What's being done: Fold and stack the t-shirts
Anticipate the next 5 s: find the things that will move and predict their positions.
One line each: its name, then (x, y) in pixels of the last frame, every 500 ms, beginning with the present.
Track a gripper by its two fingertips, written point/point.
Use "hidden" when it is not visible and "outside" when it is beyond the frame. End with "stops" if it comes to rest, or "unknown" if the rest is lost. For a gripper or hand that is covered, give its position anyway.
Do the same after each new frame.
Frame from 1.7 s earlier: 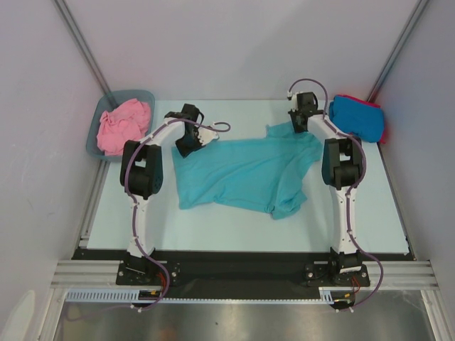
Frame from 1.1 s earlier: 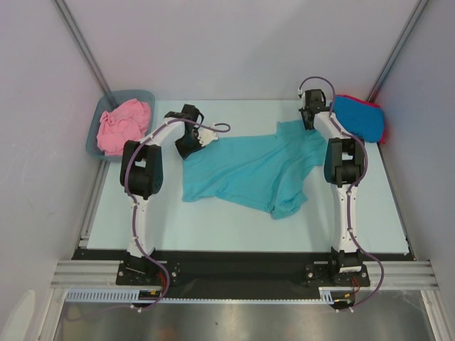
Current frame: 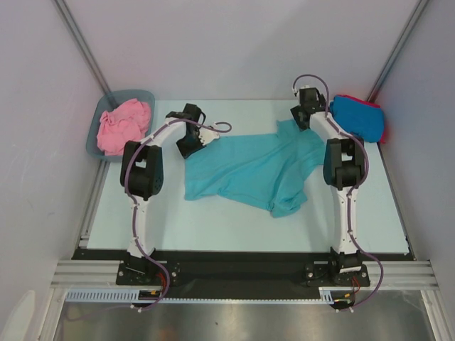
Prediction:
robot's left gripper: (185, 155)/(187, 158) (185, 148)/(188, 153) (187, 166)/(188, 171) (190, 174)/(190, 176) (189, 174)/(189, 174) (182, 168)/(182, 168) (175, 162)/(175, 162) (177, 148)/(183, 164) (177, 174)/(180, 193) (178, 167)/(182, 188) (178, 167)/(182, 188)
robot's right gripper: (308, 125)/(326, 117) (301, 149)/(316, 140) (305, 172)/(312, 167) (306, 175)/(310, 172) (307, 174)/(311, 172) (324, 169)/(328, 167) (321, 165)/(338, 155) (309, 172)/(324, 163) (296, 188)/(308, 169) (293, 211)/(298, 188) (290, 213)/(294, 197)

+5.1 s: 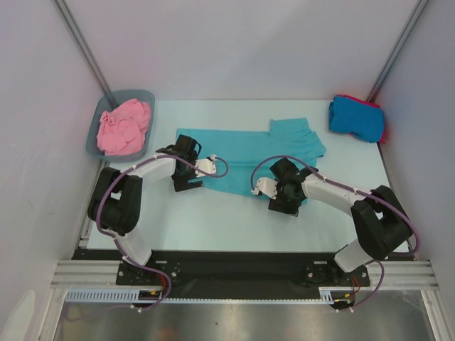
teal t-shirt: (253, 162) (255, 159) (255, 160) (255, 161) (254, 156) (253, 152) stops
robot's left gripper: (178, 167)/(182, 187) (181, 178)/(181, 178) (181, 175)/(181, 175) (181, 172)/(181, 172) (180, 171)/(180, 171) (180, 171)/(180, 171) (181, 170)/(181, 170) (182, 172)/(182, 172) (183, 166)/(183, 166) stops
robot's right gripper: (290, 213)/(293, 198) (292, 190)/(293, 188) (300, 181)/(302, 176) (295, 212)/(298, 197) (285, 192)/(285, 192) (302, 170)/(302, 170) (300, 151)/(310, 134) (293, 157)/(300, 151) (291, 175)/(298, 174) (296, 172)/(303, 172) (289, 171)/(293, 171)

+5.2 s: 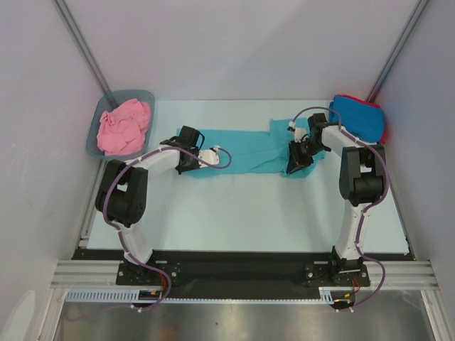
robot's left gripper: (183, 166)/(183, 166) (183, 167)/(183, 167) (183, 166)/(183, 166) (183, 166)/(183, 166) (181, 162)/(181, 162) (176, 133)/(176, 133) (181, 132)/(181, 132) (177, 118)/(183, 137) (189, 157)/(194, 174) (193, 156)/(197, 172) (194, 160)/(194, 160)
robot's right gripper: (288, 172)/(289, 172) (306, 158)/(307, 158) (324, 148)/(326, 148) (315, 147)/(327, 141) (301, 160)/(313, 153) (300, 161)/(311, 153) (298, 162)/(309, 155) (297, 168)/(309, 160) (297, 166)/(308, 159) (297, 164)/(309, 157) (298, 161)/(310, 154)

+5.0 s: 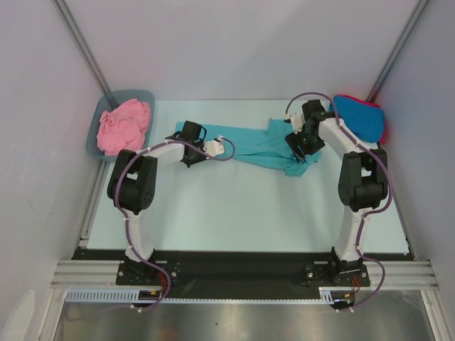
robot's left gripper: (193, 160)/(193, 160) (185, 142)/(191, 159) (186, 147)/(189, 163) (188, 145)/(189, 153) (189, 139)/(189, 140) (182, 125)/(182, 126) (177, 125)/(178, 126) (178, 128)/(179, 129) stops
robot's right gripper: (298, 161)/(310, 154) (298, 161)/(310, 154) (297, 161)/(309, 153) (297, 161)/(310, 153) (298, 161)/(310, 153) (298, 160)/(310, 153) (296, 161)/(308, 150) (309, 138)/(322, 130) (300, 150)/(311, 141) (297, 146)/(310, 142) (294, 159)/(302, 161)

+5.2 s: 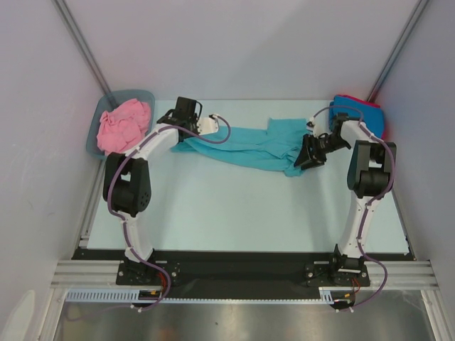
teal t-shirt: (252, 146) (252, 146) (252, 146) (252, 146) (252, 146) (252, 146) (253, 146) (252, 145) (250, 144) (244, 160) (239, 173)
robot's left gripper: (181, 129)/(181, 130) (182, 129)/(182, 130) (182, 129)/(182, 130) (182, 129)/(183, 130) (182, 130)/(183, 131) (182, 131)/(182, 132) (183, 133)/(183, 134) (176, 126)/(176, 126) (170, 130)/(170, 130) (168, 167)/(168, 167) (160, 200)/(160, 200)
robot's right gripper: (295, 166)/(301, 168) (302, 161)/(308, 164) (302, 159)/(307, 162) (302, 158)/(307, 161) (298, 160)/(302, 162) (298, 163)/(298, 163) (312, 147)/(312, 147) (321, 139)/(321, 139) (308, 143)/(308, 143) (288, 206)/(288, 206) (304, 229)/(304, 229)

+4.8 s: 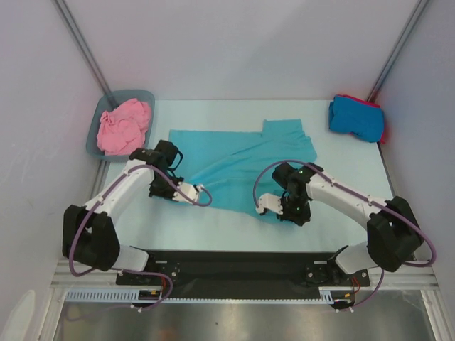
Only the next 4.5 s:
robot's left gripper: (163, 196)/(163, 196) (162, 183)/(154, 202) (170, 151)/(169, 171) (177, 146)/(177, 166) (182, 144)/(182, 162) (183, 141)/(182, 159) (178, 130)/(175, 147) (176, 121)/(171, 138) stops
robot's right gripper: (299, 224)/(299, 224) (297, 205)/(301, 190) (306, 171)/(313, 171) (298, 170)/(303, 172) (297, 173)/(302, 176) (296, 175)/(301, 177) (294, 175)/(300, 177) (295, 177)/(300, 180) (290, 176)/(295, 179) (294, 174)/(294, 174)

